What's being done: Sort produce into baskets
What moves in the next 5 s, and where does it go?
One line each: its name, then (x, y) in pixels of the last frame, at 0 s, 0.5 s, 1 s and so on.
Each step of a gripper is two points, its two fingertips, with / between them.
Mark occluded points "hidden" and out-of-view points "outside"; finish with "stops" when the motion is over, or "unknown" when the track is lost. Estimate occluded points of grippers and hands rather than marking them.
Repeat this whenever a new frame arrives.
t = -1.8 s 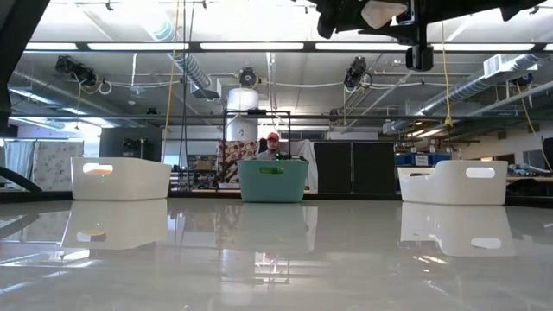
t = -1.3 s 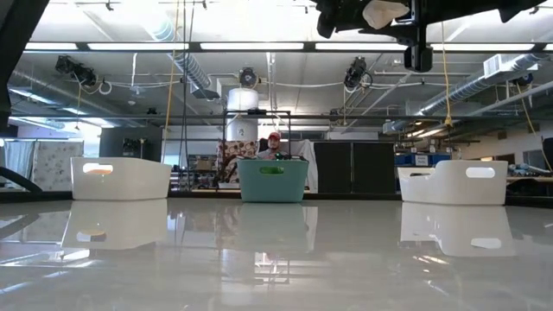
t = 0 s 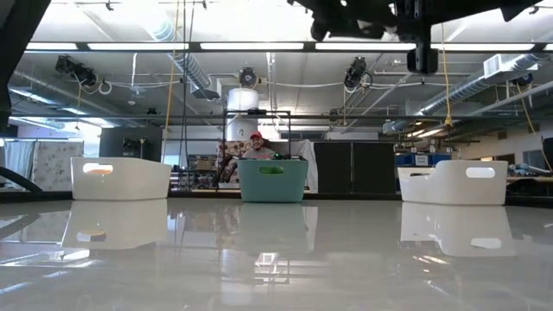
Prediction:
white garlic bulb: (387, 30) (414, 74) (441, 119) (457, 145) hidden hidden hidden hidden hidden hidden hidden
robot's left gripper: (380, 37)/(393, 27) (322, 4)/outside (308, 51)/(309, 21) (302, 78)/(306, 53) (314, 77)/(317, 54) (397, 90)/(408, 65) outside outside outside outside (548, 144)/outside
robot's right gripper: (362, 15)/(363, 29) (363, 77)/(368, 85) (428, 136)/(437, 140) (442, 159)/(466, 163) (397, 125)/(419, 136) (430, 103)/(446, 124) (505, 100)/(517, 120) (510, 98)/(521, 119) (507, 99)/(519, 119) (507, 101)/(519, 120) (498, 105)/(511, 122)

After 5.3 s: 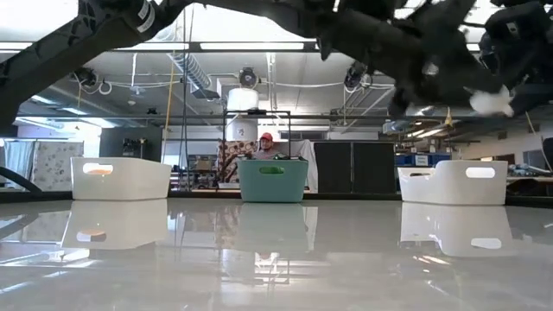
white garlic bulb: (491, 99) (432, 87) (440, 74) (437, 88) (434, 101) (431, 114) (440, 142) hidden hidden hidden hidden
robot's left gripper: (487, 107)/(503, 93) (430, 85)/(442, 76) (437, 72)/(448, 62) (439, 69)/(451, 59) (395, 105)/(420, 83) (353, 84)/(374, 64) (308, 55)/(321, 40) (302, 70)/(314, 58) (346, 43)/(362, 26) (353, 89)/(374, 73) (336, 117)/(358, 104)
robot's right gripper: (493, 101)/(507, 120) (452, 51)/(463, 82) (432, 56)/(444, 83) (436, 65)/(442, 79) (422, 80)/(430, 90) (427, 109)/(437, 114) (435, 140)/(449, 143) (438, 146)/(454, 146) (401, 113)/(410, 120) (497, 116)/(494, 127) outside

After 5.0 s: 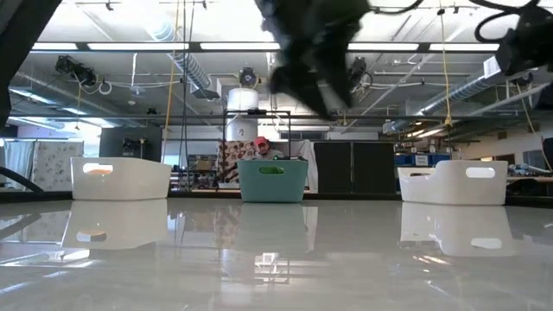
robot's left gripper: (336, 117)/(358, 104) (262, 88)/(269, 83) (237, 115)/(240, 113) (199, 179)/(200, 176) (218, 158)/(224, 144) (237, 141)/(243, 121) (237, 141)/(243, 121) (243, 138)/(250, 119) (258, 124)/(267, 110) (278, 94)/(287, 81) (278, 94)/(287, 80)
robot's right gripper: outside outside outside outside outside (432, 153)/(438, 158) (413, 144)/(420, 147) (430, 148)/(444, 149) (408, 135)/(426, 137) (346, 23)/(350, 36) (377, 27)/(361, 58)

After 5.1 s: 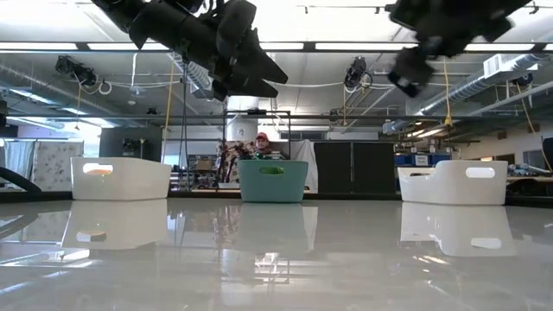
white garlic bulb: hidden hidden hidden hidden hidden (469, 172) (377, 149) (396, 145) hidden hidden hidden
robot's left gripper: (278, 94)/(287, 80) (278, 94)/(287, 81) (278, 94)/(287, 81) (278, 94)/(287, 81) (279, 93)/(288, 78) (264, 76)/(272, 59) (221, 72)/(223, 63) (223, 84)/(220, 72) (228, 83)/(231, 71) (230, 57)/(235, 42) (198, 46)/(201, 35)
robot's right gripper: (413, 33)/(390, 68) outside outside outside outside outside/(538, 208) (339, 137)/(348, 138) (383, 144)/(394, 145) (419, 157)/(436, 156) (357, 107)/(367, 118) outside

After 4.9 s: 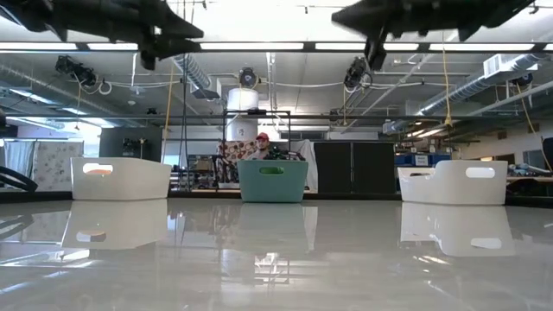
robot's left gripper: (203, 47)/(207, 35) (200, 40)/(200, 37) (184, 46)/(184, 46) (179, 69)/(179, 69) (158, 75)/(158, 75) (148, 87)/(148, 87) (152, 90)/(152, 90) (149, 96)/(149, 96) stops
robot's right gripper: (333, 19)/(332, 23) outside (467, 3)/(466, 3) (450, 23)/(450, 23) (448, 27)/(448, 27) (447, 24)/(447, 24) (447, 31)/(447, 31) (444, 56)/(444, 56) (445, 72)/(444, 72) stops

